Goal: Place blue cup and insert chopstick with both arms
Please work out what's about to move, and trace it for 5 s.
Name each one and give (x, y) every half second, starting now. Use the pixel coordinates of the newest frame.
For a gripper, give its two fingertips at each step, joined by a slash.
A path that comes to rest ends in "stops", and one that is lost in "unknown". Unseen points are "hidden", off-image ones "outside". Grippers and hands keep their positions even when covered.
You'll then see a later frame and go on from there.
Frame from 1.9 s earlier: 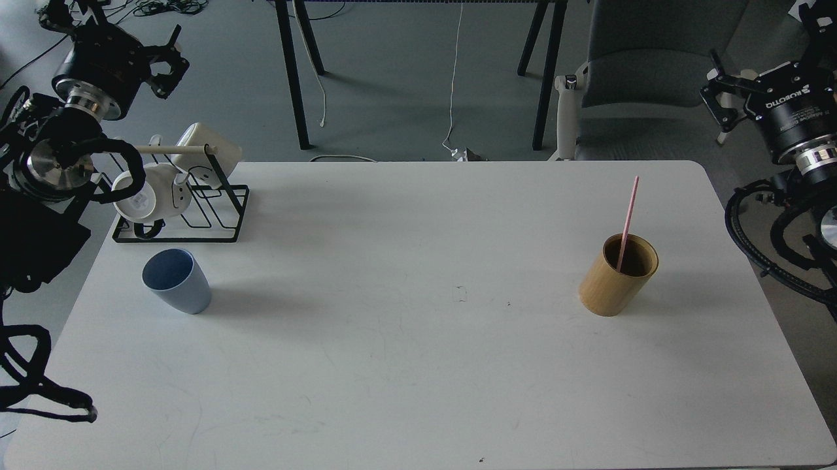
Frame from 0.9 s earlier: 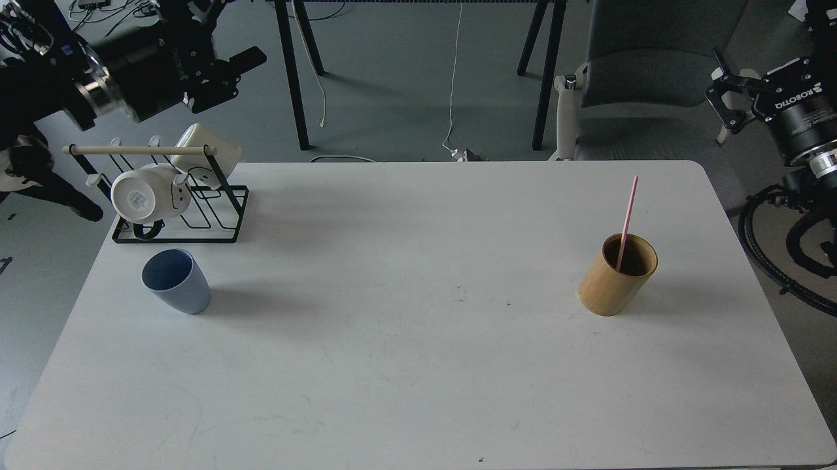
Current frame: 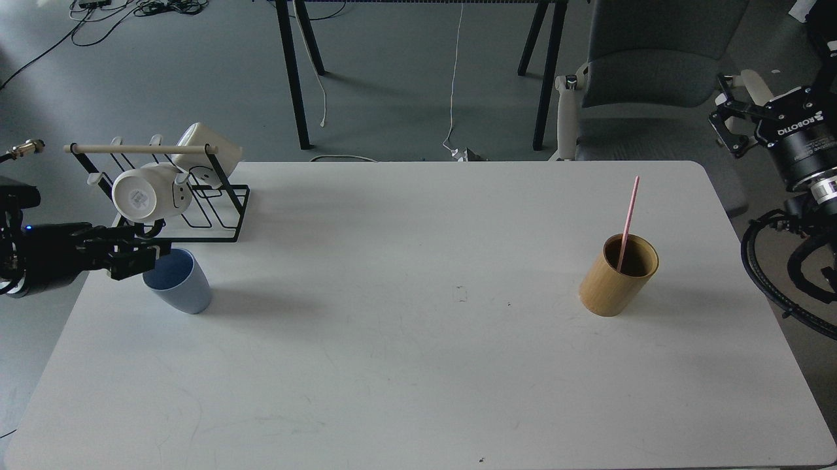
blue cup: (178, 281) (178, 281) (182, 281) (186, 281) (286, 261) (406, 263) (452, 312) (452, 324) stops
robot's left gripper: (159, 243)/(125, 229) (156, 259)/(128, 250) (164, 264)/(147, 258) (158, 266)/(158, 266) (207, 232)/(207, 232) (399, 219)/(399, 219) (448, 287)/(448, 286) (450, 297)/(445, 285) (464, 293)/(440, 251) (477, 123)/(439, 132) outside/(309, 0)
robot's right gripper: (811, 31)/(727, 71) (819, 25)/(733, 66) (818, 22)/(731, 63) (821, 22)/(734, 63) outside/(749, 38) outside outside outside outside outside outside/(779, 49)

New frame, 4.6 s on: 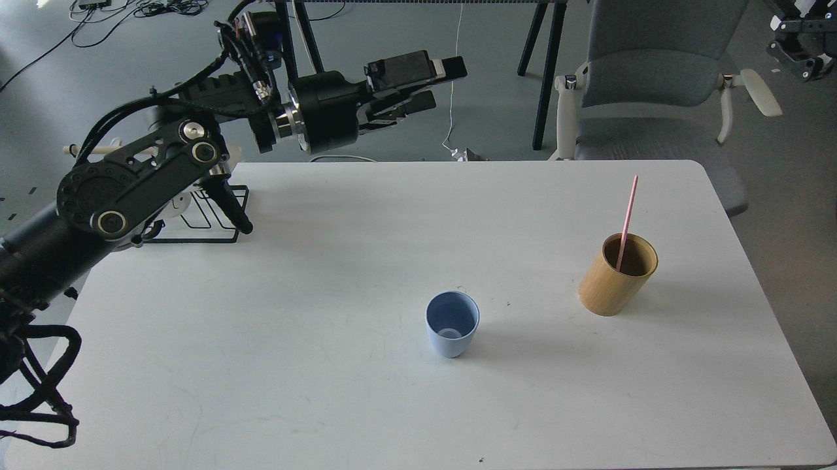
pink chopstick: (624, 242) (624, 242) (624, 242) (623, 241) (620, 240) (617, 235) (646, 216) (668, 112) (495, 180) (465, 220) (451, 249)
robot's left gripper: (453, 58)/(428, 92) outside/(269, 13) (120, 8)/(190, 47) (119, 10)/(189, 49) (119, 13)/(188, 52) (112, 14)/(181, 53) (99, 12)/(169, 51) stops
robot's right gripper: outside (755, 30)/(779, 67) (676, 173)/(714, 173) (629, 209)/(654, 208) (611, 211)/(624, 210) (613, 207)/(613, 207) (643, 183)/(643, 183) (672, 74)/(672, 74) (488, 130)/(489, 130) (461, 201)/(462, 201) (448, 212)/(449, 212)

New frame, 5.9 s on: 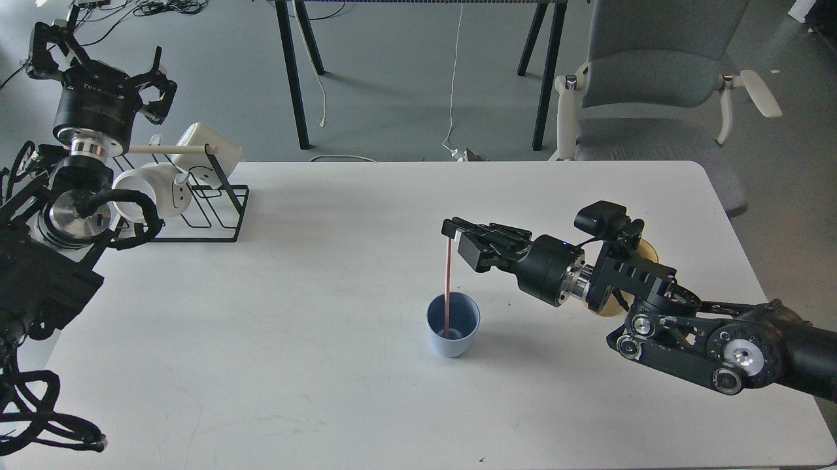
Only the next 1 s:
robot's right gripper: (445, 222)/(454, 219) (456, 160)/(490, 156) outside/(606, 27)

